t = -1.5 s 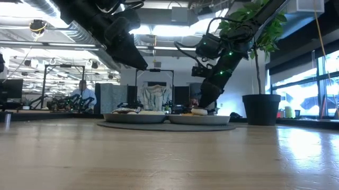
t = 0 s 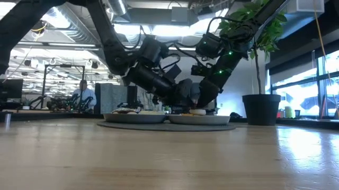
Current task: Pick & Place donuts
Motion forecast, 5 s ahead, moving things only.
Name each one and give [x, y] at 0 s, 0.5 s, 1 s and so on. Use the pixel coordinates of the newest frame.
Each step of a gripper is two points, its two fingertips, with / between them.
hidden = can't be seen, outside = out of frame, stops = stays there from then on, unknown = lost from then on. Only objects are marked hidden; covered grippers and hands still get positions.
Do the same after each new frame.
robot's left gripper: [189, 106]/[193, 106] [188, 107]/[193, 107] [188, 107]/[193, 107] [187, 108]/[192, 108] [187, 107]/[191, 106] [173, 103]/[177, 104] [173, 105]/[177, 106] [172, 106]/[176, 106] [172, 106]/[176, 106] [173, 107]/[176, 107] [181, 84]/[180, 79]
robot's right gripper: [197, 108]/[199, 107] [196, 108]/[198, 106] [196, 108]/[198, 106] [195, 106]/[197, 104] [199, 93]/[201, 92] [205, 98]/[207, 96] [210, 104]/[212, 102] [208, 109]/[210, 106] [205, 107]/[208, 105] [223, 94]/[221, 93] [318, 84]/[296, 89]

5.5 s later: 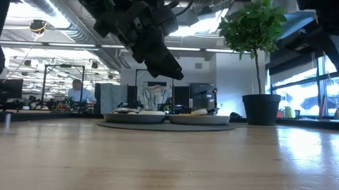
donut with purple icing: hidden hidden hidden hidden [268, 92] [219, 93] [169, 100] [166, 114] [164, 118] stops
robot's left gripper: [182, 78]/[180, 72] [182, 78]/[180, 72] [182, 79]/[181, 74] [182, 79]/[181, 74] [168, 63]/[166, 56] [147, 30]/[142, 21] [147, 43]/[144, 35] [144, 48]/[141, 41] [143, 48]/[141, 41] [145, 50]/[143, 45] [169, 89]/[170, 87]
robot's right gripper: outside outside outside outside [337, 113]/[335, 113] [197, 81]/[197, 81] [164, 98]/[164, 98] [166, 108]/[166, 108] [166, 108]/[164, 106] [189, 81]/[186, 82] [210, 59]/[206, 62]

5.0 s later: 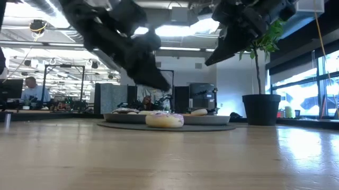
donut with purple icing: [165, 120] [165, 120] [163, 121] [162, 121] [150, 107] [139, 93] [135, 102] [134, 106] stops
robot's left gripper: [169, 89]/[170, 87] [163, 114]/[164, 114] [160, 116]/[162, 115] [160, 116]/[160, 116] [151, 83]/[151, 83] [136, 89]/[136, 89] [131, 103]/[131, 103] [129, 105]/[131, 105] [128, 102]/[132, 102] [131, 92]/[134, 91] [139, 56]/[140, 53]
robot's right gripper: [210, 59]/[206, 62] [211, 62]/[207, 65] [211, 64]/[207, 65] [211, 64]/[207, 65] [212, 65]/[208, 66] [212, 66]/[208, 67] [213, 67]/[209, 68] [213, 67]/[209, 69] [213, 67]/[209, 69] [213, 68]/[209, 69] [226, 61]/[221, 64]

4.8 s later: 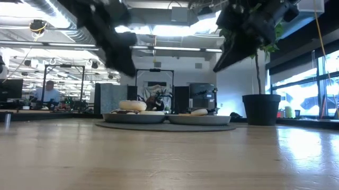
robot's left gripper: [133, 80]/[136, 78] [119, 39]/[118, 33] [99, 29]/[96, 23] [97, 41]/[94, 36] [93, 40]/[91, 34] [94, 49]/[93, 44] [94, 52]/[92, 48] stops
robot's right gripper: [220, 69]/[215, 71] [247, 51]/[242, 56] [267, 43]/[261, 50] [271, 34]/[265, 41] [276, 35]/[269, 42] [271, 42]/[265, 48] [271, 46]/[264, 51] stops

